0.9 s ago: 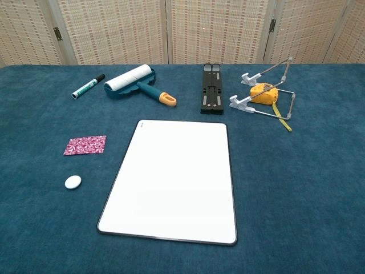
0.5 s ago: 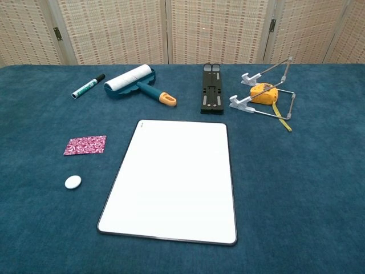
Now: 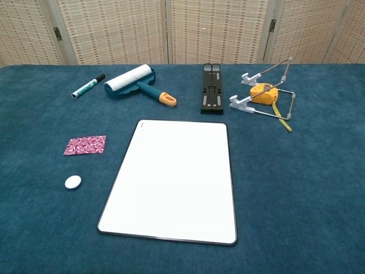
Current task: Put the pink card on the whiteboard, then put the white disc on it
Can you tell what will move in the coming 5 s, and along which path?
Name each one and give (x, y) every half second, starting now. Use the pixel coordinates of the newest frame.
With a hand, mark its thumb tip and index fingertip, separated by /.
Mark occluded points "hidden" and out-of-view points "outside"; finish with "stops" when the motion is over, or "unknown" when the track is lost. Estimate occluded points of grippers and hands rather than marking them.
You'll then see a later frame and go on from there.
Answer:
pink patterned card: (86, 145) (86, 145) (86, 145) (86, 145) (86, 145) (86, 145) (86, 146) (91, 144) (116, 136) (155, 151) (163, 164)
silver and black robot hand: outside (21, 134)/(46, 94) (49, 141)/(70, 107) (73, 150)/(90, 121) (79, 155)/(94, 128) (81, 157)/(93, 133) (82, 156)/(91, 136) (87, 153)/(97, 134) (109, 147)/(124, 125) (149, 162)/(164, 138) (151, 167)/(174, 128)

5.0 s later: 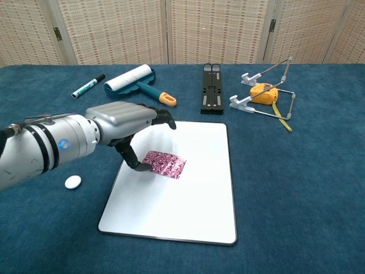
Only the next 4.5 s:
white disc: (73, 182) (73, 182) (73, 182) (73, 182) (73, 182) (74, 183) (114, 164) (154, 157) (168, 163) (170, 164)
silver and black robot hand: (151, 167)/(174, 128) (102, 168)/(119, 143) (70, 180)/(84, 161) (68, 189)/(80, 170) (70, 190)/(79, 175) (72, 191)/(79, 176) (112, 173)/(119, 157) (151, 166)/(157, 150) (164, 167)/(175, 150) (144, 146)/(162, 112)

